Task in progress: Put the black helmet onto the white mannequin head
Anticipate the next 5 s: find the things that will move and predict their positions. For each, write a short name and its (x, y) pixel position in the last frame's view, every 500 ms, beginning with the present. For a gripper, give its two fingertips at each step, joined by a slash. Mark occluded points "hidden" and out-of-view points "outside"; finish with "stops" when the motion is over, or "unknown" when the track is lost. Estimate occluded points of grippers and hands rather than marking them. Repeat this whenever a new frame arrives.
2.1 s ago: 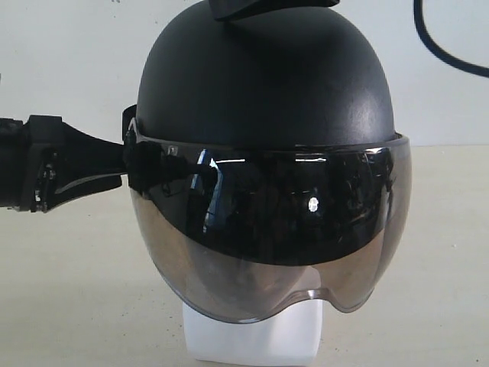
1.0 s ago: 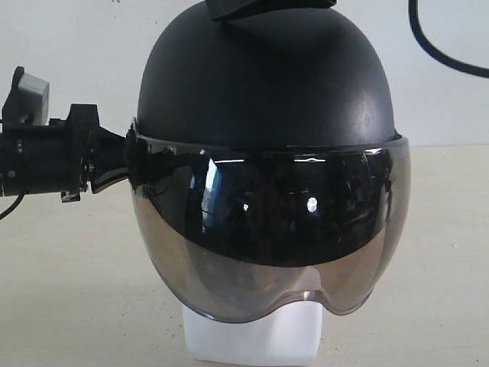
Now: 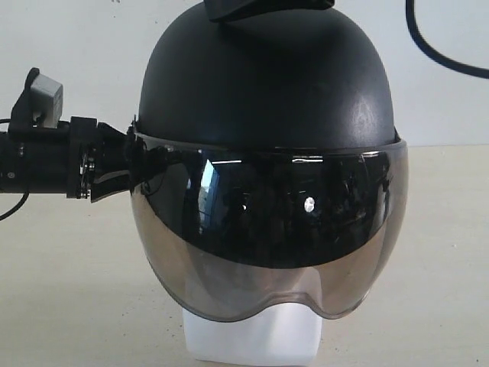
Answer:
left gripper: (151, 154)/(144, 177) (108, 144)/(96, 163) outside outside outside outside outside outside outside outside outside
right gripper: (209, 14)/(217, 19) (209, 14)/(217, 19) (222, 10)/(230, 14) (236, 5)/(242, 10) outside outside outside outside outside (287, 88)/(278, 71) outside

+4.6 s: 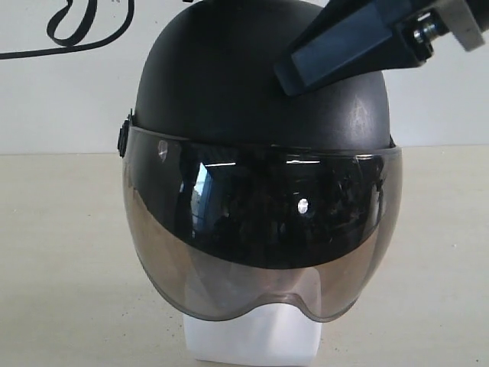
right gripper: (287, 88)/(278, 71) outside outside outside (465, 191)/(474, 176) (451, 233)/(459, 220) (456, 230)/(464, 217) outside outside outside outside

